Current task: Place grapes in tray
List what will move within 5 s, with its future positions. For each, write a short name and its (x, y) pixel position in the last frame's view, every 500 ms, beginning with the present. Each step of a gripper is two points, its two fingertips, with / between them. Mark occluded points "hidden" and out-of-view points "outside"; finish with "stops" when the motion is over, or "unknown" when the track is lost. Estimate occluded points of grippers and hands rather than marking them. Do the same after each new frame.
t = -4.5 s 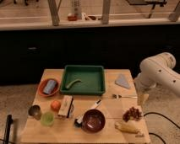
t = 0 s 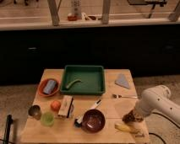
bunch of red grapes: (132, 116) (132, 116) (132, 116) (132, 116) (132, 116) (132, 116) (133, 117) (133, 117) (132, 117) (133, 114) (134, 108)
robot's right gripper: (137, 118)/(135, 115) (138, 115)/(137, 114) (138, 113)/(136, 111) (139, 119)/(132, 105) (141, 122)/(131, 102) (140, 123)/(130, 104) (138, 122)/(131, 109) (135, 117)/(134, 115) (134, 117)/(134, 116) (135, 113)/(134, 112) (135, 108)/(134, 106)

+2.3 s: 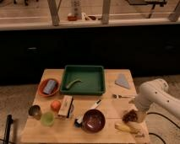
bunch of red grapes: (132, 116) (132, 116) (133, 117) (132, 117) (132, 116) (133, 111) (133, 106) (131, 101) (128, 98) (125, 96) (122, 93)
robot's right gripper: (140, 122)/(130, 103) (139, 124)/(130, 106) (136, 119)/(133, 113) (134, 117)/(134, 116) (134, 116)/(134, 115) (135, 110)/(134, 109) (135, 104)/(134, 103) (133, 100)/(132, 99) (131, 95)/(130, 94) (129, 91)/(129, 90) (127, 87)/(127, 86)

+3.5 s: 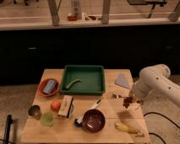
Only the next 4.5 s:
bunch of red grapes: (131, 101) (128, 98) (125, 96) (122, 93) (119, 90) (116, 88) (113, 85) (110, 82) (107, 79) (104, 77)
robot's right gripper: (133, 100)/(132, 99) (131, 95)/(130, 94) (129, 91)/(129, 90) (127, 87)/(127, 86) (123, 84)/(123, 83) (119, 82)/(118, 81) (116, 80)/(115, 79) (112, 77)/(111, 76) (109, 75)/(108, 74) (105, 74)/(104, 74)

